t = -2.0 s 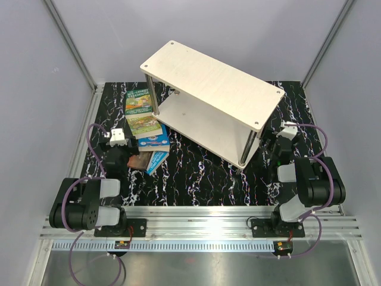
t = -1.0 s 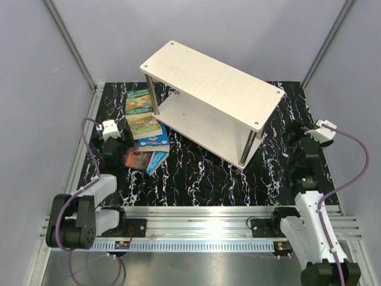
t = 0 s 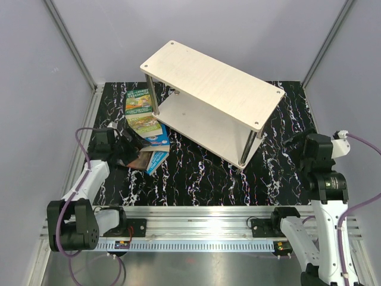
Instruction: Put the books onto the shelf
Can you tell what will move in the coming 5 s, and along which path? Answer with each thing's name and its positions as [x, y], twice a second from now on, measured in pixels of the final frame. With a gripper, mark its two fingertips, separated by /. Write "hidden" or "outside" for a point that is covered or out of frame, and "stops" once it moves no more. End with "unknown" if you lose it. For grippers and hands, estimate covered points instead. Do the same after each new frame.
blue paperback book: [154, 135] [154, 136] [153, 141] [164, 141] [200, 133] [230, 135] [235, 136] [233, 138] [230, 139] stops
robot's left gripper: [138, 155]/[150, 143] [141, 152]/[149, 141] [146, 146]/[148, 143] [149, 144]/[151, 142] [188, 132]/[189, 131] [221, 133]/[222, 132] [223, 136]/[225, 135] [218, 144]/[224, 141] [196, 141]/[210, 135] [130, 139]/[145, 129] [123, 135]/[136, 123]
robot's right gripper: [288, 139]/[301, 159] [284, 143]/[298, 161] [282, 145]/[296, 163] [281, 148]/[295, 166] [280, 151]/[294, 169] [281, 156]/[296, 174] [281, 157]/[296, 174] [280, 158]/[295, 175] [280, 159]/[294, 176] [277, 157]/[291, 175] [275, 157]/[289, 174]

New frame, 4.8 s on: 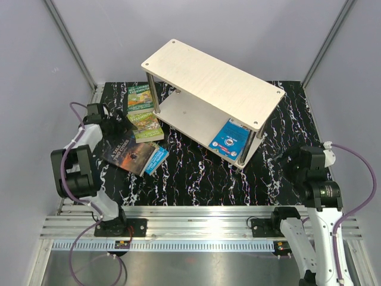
lime green book: [146, 126] [146, 126] [146, 126] [143, 126] [144, 124] [164, 123] [206, 128] [228, 136] stops
robot's left gripper: [123, 140]/[136, 128] [125, 131]/[137, 119] [131, 129]/[140, 119] [136, 124]/[137, 122] [124, 118]/[125, 115] [163, 118]/[164, 116] [206, 115]/[207, 114] [232, 120]/[233, 119] [229, 127]/[236, 121] [207, 121]/[219, 115] [147, 122]/[162, 113]
robot's right gripper: [276, 157]/[289, 174] [274, 155]/[289, 172] [273, 153]/[287, 169] [271, 150]/[286, 166] [272, 150]/[287, 167] [274, 152]/[288, 169] [275, 162]/[288, 179] [277, 170]/[292, 186] [277, 171]/[293, 188] [276, 169]/[292, 186] [272, 166]/[285, 183]

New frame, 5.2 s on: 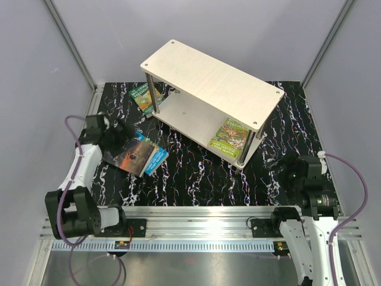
lime green book: [230, 138] [230, 138] [230, 138] [230, 138] [230, 138] [230, 138] [233, 133] stops
dark Tale of Two Cities book: [129, 155] [130, 154] [131, 151] [133, 145] [130, 141] [184, 126] [210, 117] [222, 124] [229, 130] stops
two-tier wooden shelf: [211, 103] [211, 103] [211, 103] [211, 103] [211, 103] [211, 103] [216, 97] stops
robot's left gripper: [125, 149]/[138, 135] [124, 172]/[132, 155] [126, 169]/[131, 152] [129, 158]/[130, 152] [124, 146]/[126, 143] [176, 126]/[177, 124] [203, 107]/[203, 106] [218, 125]/[219, 123] [222, 123]/[224, 122] [219, 125]/[222, 124] [218, 123]/[228, 119]

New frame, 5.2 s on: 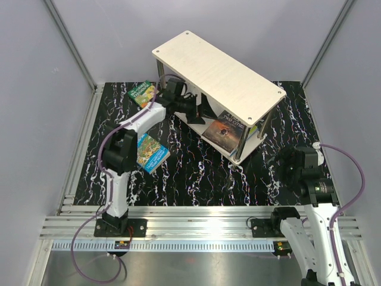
light blue 26-Storey Treehouse book: [148, 151] [148, 151] [148, 151] [148, 151] [148, 151] [146, 152] [145, 153] [147, 153] [152, 154] [160, 152] [158, 152]
robot's left gripper: [205, 122]/[217, 117] [146, 128]/[162, 117] [130, 159]/[145, 145] [129, 160]/[144, 146] [125, 164]/[139, 150] [123, 168]/[136, 153] [130, 163]/[142, 148] [133, 159]/[144, 144] [139, 158]/[150, 145] [153, 147]/[161, 138] [157, 163]/[164, 156]
robot's right gripper: [266, 161]/[280, 177] [263, 159]/[276, 175] [234, 149]/[251, 157] [184, 156]/[205, 152] [152, 146]/[170, 142] [156, 147]/[172, 147] [158, 155]/[160, 156] [162, 160]/[162, 160] [165, 165]/[165, 165] [167, 169]/[167, 169] [169, 169]/[169, 169]

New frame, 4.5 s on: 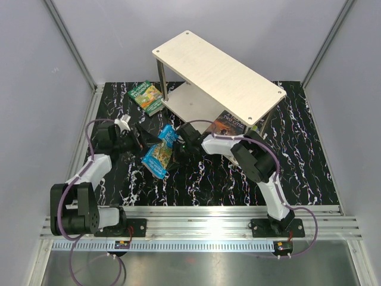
light blue 26-Storey Treehouse book: [161, 151] [158, 152] [155, 148] [156, 140] [160, 138] [160, 125] [159, 127] [160, 126] [214, 88] [241, 75] [244, 81]
robot's left gripper: [154, 149]/[162, 140] [157, 163]/[163, 157] [149, 155]/[156, 150] [150, 145]/[157, 141] [156, 144]/[160, 138] [156, 131]/[157, 125] [156, 134]/[154, 129] [157, 134]/[154, 129] [149, 129]/[153, 120] [147, 136]/[154, 128] [147, 142]/[155, 133]
robot's right gripper: [167, 169]/[167, 169] [169, 169]/[169, 169] [166, 164]/[166, 164] [165, 159]/[170, 160] [170, 151]/[185, 153] [170, 141]/[185, 146] [161, 132]/[174, 137] [160, 128]/[163, 129] [209, 90]/[212, 91] [241, 79]/[244, 81] [243, 78]/[255, 91]

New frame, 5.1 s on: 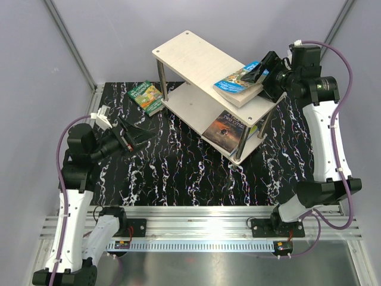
blue paperback book: [229, 135] [229, 135] [229, 135] [229, 135] [230, 134] [229, 132] [227, 127] stops
lime green book: [235, 131] [235, 131] [235, 131] [235, 131] [235, 130] [234, 128] [231, 122] stops
dark Tale of Two Cities book: [226, 131] [226, 131] [226, 131] [226, 131] [226, 130] [225, 128] [223, 122] stops
light blue 26-Storey Treehouse book: [244, 83] [245, 83] [246, 83] [246, 83] [245, 82] [243, 79] [239, 73] stops
two-tier wooden shelf: [217, 96] [217, 96] [217, 96] [217, 96] [217, 95] [216, 94] [212, 90] stops
robot's left gripper: [147, 142]/[155, 134] [148, 142]/[156, 132] [137, 143]/[149, 128] [138, 102]/[147, 86] [153, 83]/[155, 69] [156, 94]/[164, 80] [132, 104]/[142, 91] [123, 111]/[133, 98] [123, 86]/[126, 72] [124, 90]/[128, 76] [111, 95]/[116, 81]
robot's right gripper: [242, 79]/[256, 92] [249, 88]/[265, 101] [263, 113]/[281, 124] [262, 128]/[278, 138] [253, 108]/[266, 119] [251, 97]/[264, 108] [246, 91]/[260, 101] [250, 100]/[266, 110] [250, 100]/[264, 112] stops

